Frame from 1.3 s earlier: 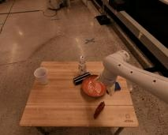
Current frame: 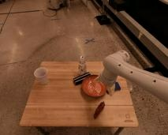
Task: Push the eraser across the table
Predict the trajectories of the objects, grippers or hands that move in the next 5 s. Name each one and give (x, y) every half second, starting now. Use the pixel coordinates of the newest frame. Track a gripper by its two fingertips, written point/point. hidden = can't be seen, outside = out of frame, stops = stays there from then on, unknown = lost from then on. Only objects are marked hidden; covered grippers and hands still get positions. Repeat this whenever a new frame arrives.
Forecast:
robot's right gripper: (108, 93)/(93, 81) (108, 93)/(93, 81) (108, 93)/(93, 81) (103, 84)/(97, 80) (100, 75)/(99, 75) (96, 71)/(95, 71) (93, 70)/(92, 69) (94, 71)/(93, 70) (92, 72)/(92, 72) (90, 74)/(89, 73) (87, 75)/(86, 74)

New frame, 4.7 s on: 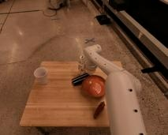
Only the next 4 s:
black striped eraser: (81, 79) (78, 81) (74, 83) (70, 85) (66, 87) (62, 88) (59, 89) (55, 90) (52, 91)
small white patterned bottle: (82, 65) (81, 65) hidden hidden hidden hidden hidden (79, 67) (79, 68)
robot's right gripper: (89, 74)/(88, 74) (86, 75)/(85, 75) (83, 78)/(82, 78) (78, 80)/(78, 79) (74, 81)/(73, 81) (71, 83)/(70, 82) (68, 85)/(67, 84) (65, 86)/(64, 86) (62, 88)/(61, 87)

